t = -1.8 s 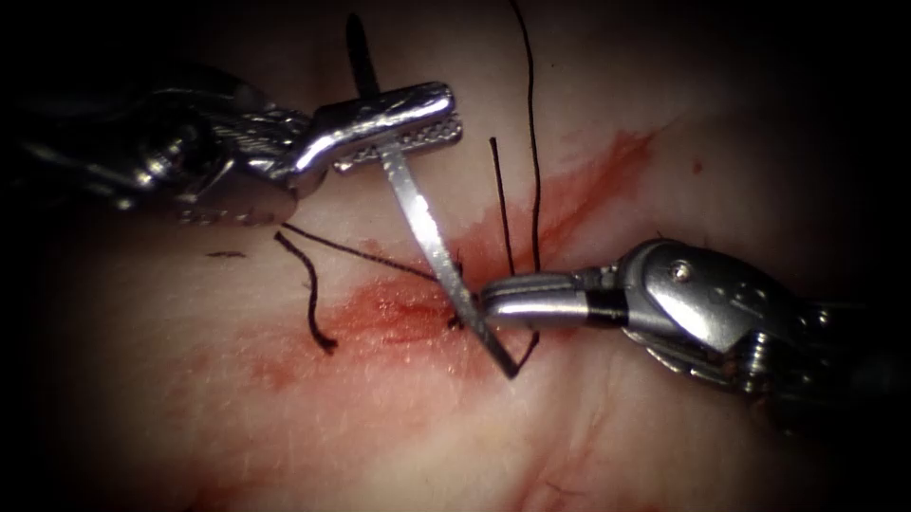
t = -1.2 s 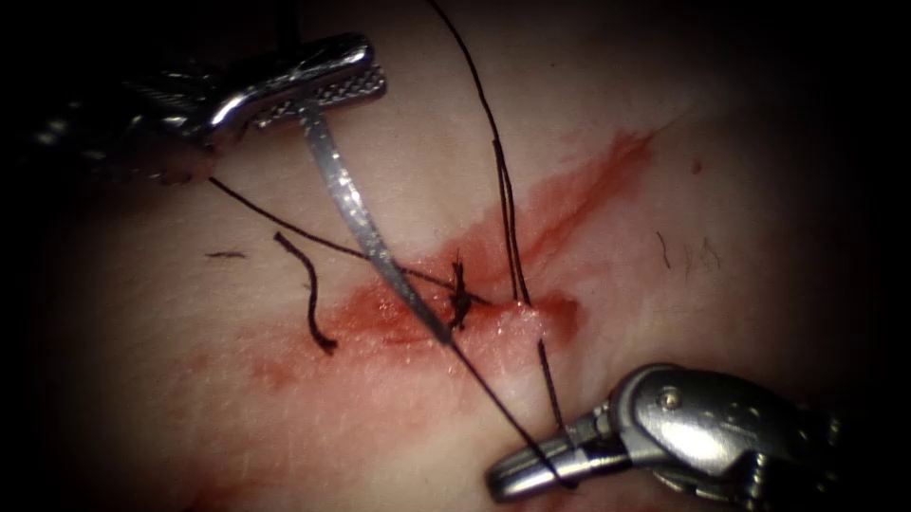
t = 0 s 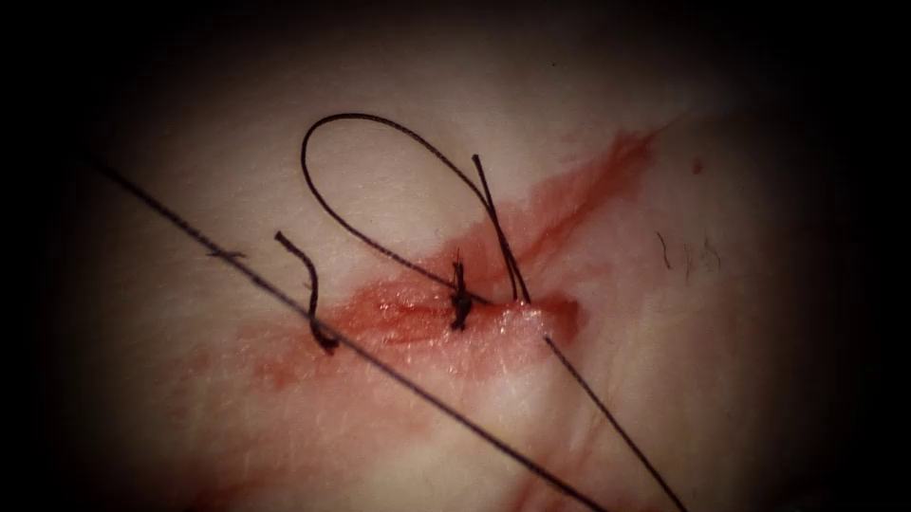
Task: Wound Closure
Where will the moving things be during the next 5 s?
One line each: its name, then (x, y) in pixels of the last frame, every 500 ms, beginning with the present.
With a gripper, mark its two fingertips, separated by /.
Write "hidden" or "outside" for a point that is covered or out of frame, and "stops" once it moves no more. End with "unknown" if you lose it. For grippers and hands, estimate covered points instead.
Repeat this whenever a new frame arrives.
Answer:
curved suture needle: hidden hidden hidden hidden (85, 174) (84, 175) (84, 179) (79, 182) (76, 187) (84, 203) (100, 233)
long black suture thread: (408, 296) (389, 296) (384, 302) (387, 303) (390, 304) (391, 300) (394, 298) (397, 293) (400, 295) (405, 299) (414, 299)
right gripper: outside outside (720, 134)/(717, 146) (611, 199)/(608, 213) (501, 265)/(498, 279) (500, 267)/(497, 280) (469, 275)/(467, 288) (467, 243)/(464, 257) (483, 210)/(478, 223) (510, 208)/(503, 236) (563, 227)/(550, 298)

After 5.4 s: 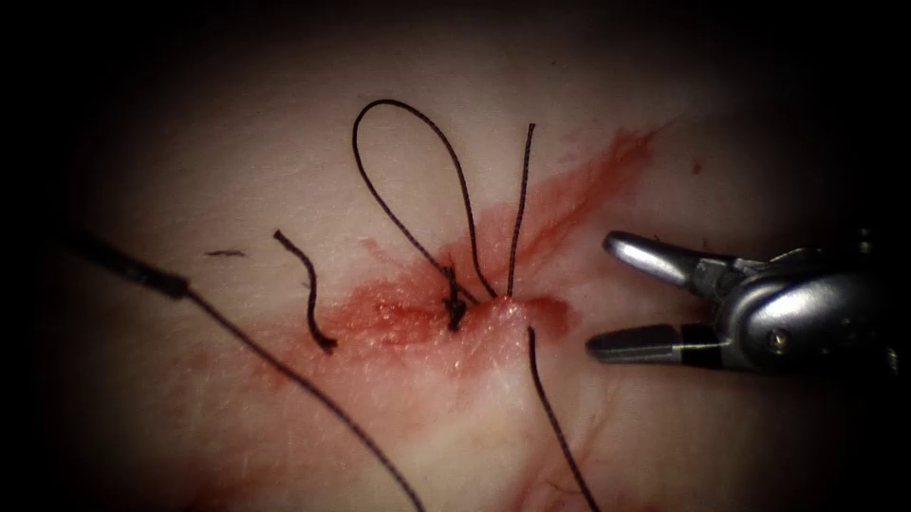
curved suture needle: (114, 257) (114, 257) (108, 259) (104, 258) (101, 258) (100, 259) (100, 262) (100, 264) (100, 266) (125, 270) (125, 220)
long black suture thread: (421, 299) (421, 299) (417, 301) (440, 307) (471, 313) (487, 317) (491, 319) (495, 326) (498, 334) (534, 319) (498, 327)
left gripper: outside outside outside outside outside outside outside outside outside (157, 68)/(162, 91) (188, 192)/(188, 210)
right gripper: (606, 242)/(588, 347) (535, 279)/(527, 370) (499, 323)/(497, 352) outside outside outside outside outside outside outside (850, 302)/(850, 309)

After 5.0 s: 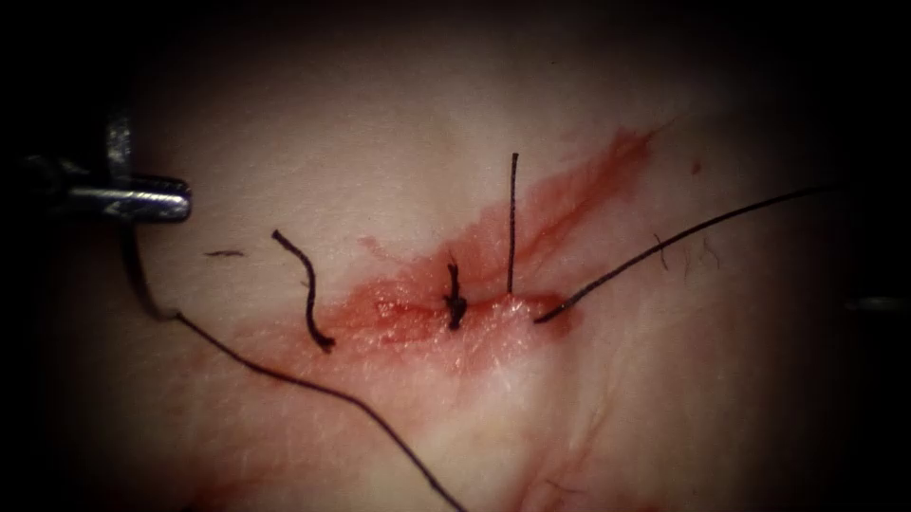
curved suture needle: (125, 220) hidden hidden (159, 208) stops
long black suture thread: (498, 327) (463, 318) (462, 322) (471, 330) (474, 333) (474, 333) (474, 333) (474, 333) (471, 333) (480, 338) (498, 345)
left gripper: (188, 192)/(188, 210) outside outside (135, 156)/(127, 348) (196, 121)/(226, 341) (558, 334)/(606, 389) (757, 397)/(802, 424) (828, 381)/(863, 408) (847, 420)/(858, 435) (680, 463)/(681, 471) (403, 496)/(399, 499)
right gripper: (850, 302)/(850, 309) outside outside outside outside outside outside outside outside outside (666, 260)/(663, 276)

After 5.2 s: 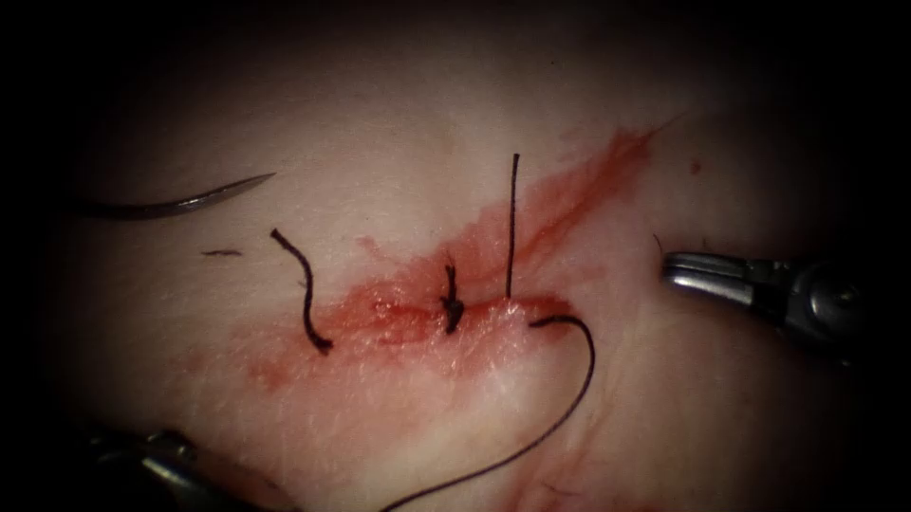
long black suture thread: (505, 348) (490, 340) (497, 336) (495, 337) (491, 337) (487, 336) (483, 336) (449, 327) (419, 319) (435, 322) (446, 325)
left gripper: (292, 509)/(286, 510) outside outside outside outside outside outside outside (345, 292)/(350, 314) (409, 252)/(414, 266) (441, 294)/(443, 308)
right gripper: (666, 260)/(663, 276) (566, 310)/(563, 327) (518, 298)/(515, 314) (491, 311)/(490, 327) (514, 298)/(512, 314) (548, 276)/(546, 293) (582, 255)/(580, 272) (547, 219)/(543, 236) (497, 215)/(494, 232) (467, 319)/(470, 339) (461, 301)/(461, 319)

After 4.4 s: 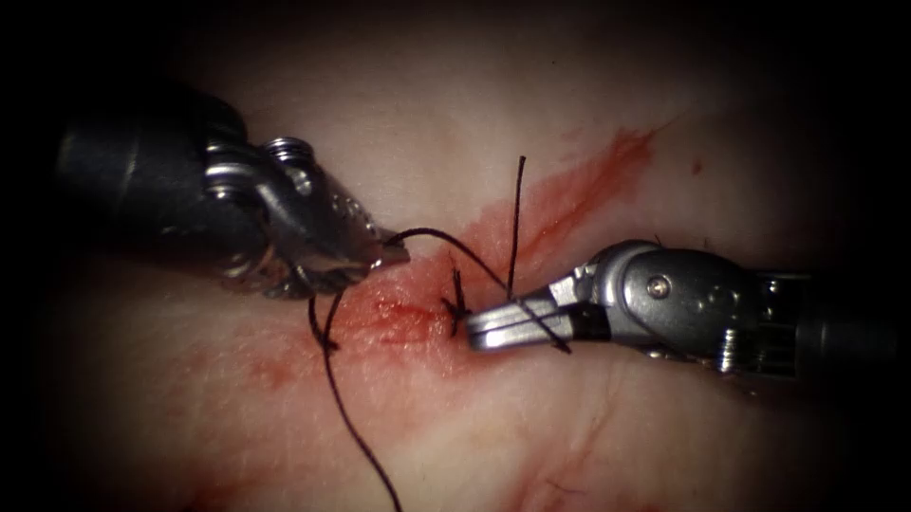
long black suture thread: (433, 321) (444, 324) (455, 327) (467, 330) (442, 332) (431, 327) (431, 326) (429, 332) (427, 338) stops
left gripper: (403, 243)/(408, 257) (435, 285)/(437, 300) (466, 328)/(465, 342) (498, 370)/(494, 384) (461, 338)/(457, 352) (455, 302)/(452, 314) (443, 280)/(440, 293) (447, 287)/(444, 301) (450, 294)/(447, 309) (450, 310)/(446, 324) (450, 326)/(446, 339)
right gripper: (468, 323)/(471, 343) (462, 304)/(463, 323) (456, 286)/(455, 304) (450, 267)/(447, 284) (450, 311)/(452, 327) (442, 339)/(448, 356) (457, 330)/(464, 348) (448, 352)/(455, 370) (440, 374)/(447, 391) (440, 365)/(446, 382) (441, 355)/(444, 372)

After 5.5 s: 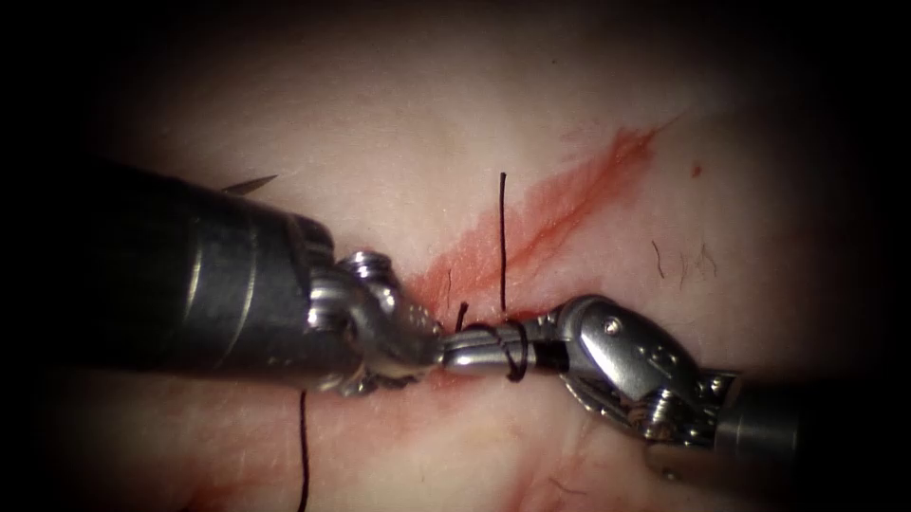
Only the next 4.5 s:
left gripper: (450, 341)/(446, 354) (452, 334)/(447, 347) (459, 335)/(454, 348) (464, 347)/(459, 358) (480, 350)/(474, 363) (480, 346)/(475, 359) (480, 342)/(475, 355) stops
right gripper: (441, 346)/(443, 363) (443, 325)/(442, 341) (448, 297)/(440, 309) (456, 297)/(446, 310) (453, 286)/(443, 299) (460, 286)/(450, 299) (467, 287)/(457, 299) (473, 286)/(462, 297) (476, 282)/(465, 294) (480, 279)/(468, 290)

